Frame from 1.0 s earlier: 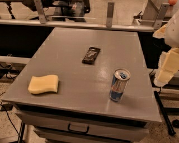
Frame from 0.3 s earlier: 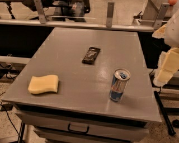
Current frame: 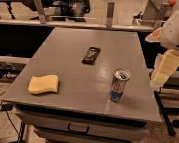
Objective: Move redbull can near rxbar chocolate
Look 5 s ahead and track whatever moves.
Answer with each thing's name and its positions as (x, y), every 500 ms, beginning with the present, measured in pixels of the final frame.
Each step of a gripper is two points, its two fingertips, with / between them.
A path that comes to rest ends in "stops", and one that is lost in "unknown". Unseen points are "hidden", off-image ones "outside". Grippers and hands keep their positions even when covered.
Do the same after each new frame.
blue and silver Red Bull can: (119, 85) (119, 85) (119, 85) (119, 85) (119, 85) (119, 85) (119, 85) (119, 85) (119, 86) (120, 77) (122, 67)
robot gripper: (146, 39)/(153, 86) (135, 45)/(147, 91) (126, 52)/(142, 101) (120, 56)/(136, 109) (120, 56)/(134, 108) (121, 56)/(131, 106) (123, 56)/(130, 105) (119, 66)/(122, 93) (117, 71)/(119, 87) (119, 61)/(120, 77) (121, 52)/(122, 67)

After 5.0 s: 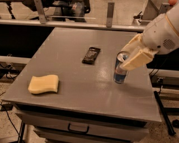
blue and silver Red Bull can: (122, 67) (119, 56) (115, 53) (109, 50) (106, 48) (102, 46) (101, 46) (101, 48) (100, 49) (101, 50) (101, 50)
robot gripper: (121, 52)/(122, 67) (118, 41)/(118, 55) (113, 38)/(113, 52) (108, 35)/(108, 48) (105, 33)/(104, 45) (102, 32)/(101, 43) (100, 33)/(100, 43) (100, 34)/(99, 44) (99, 35)/(98, 44) (103, 29)/(100, 49) (107, 25)/(104, 50)

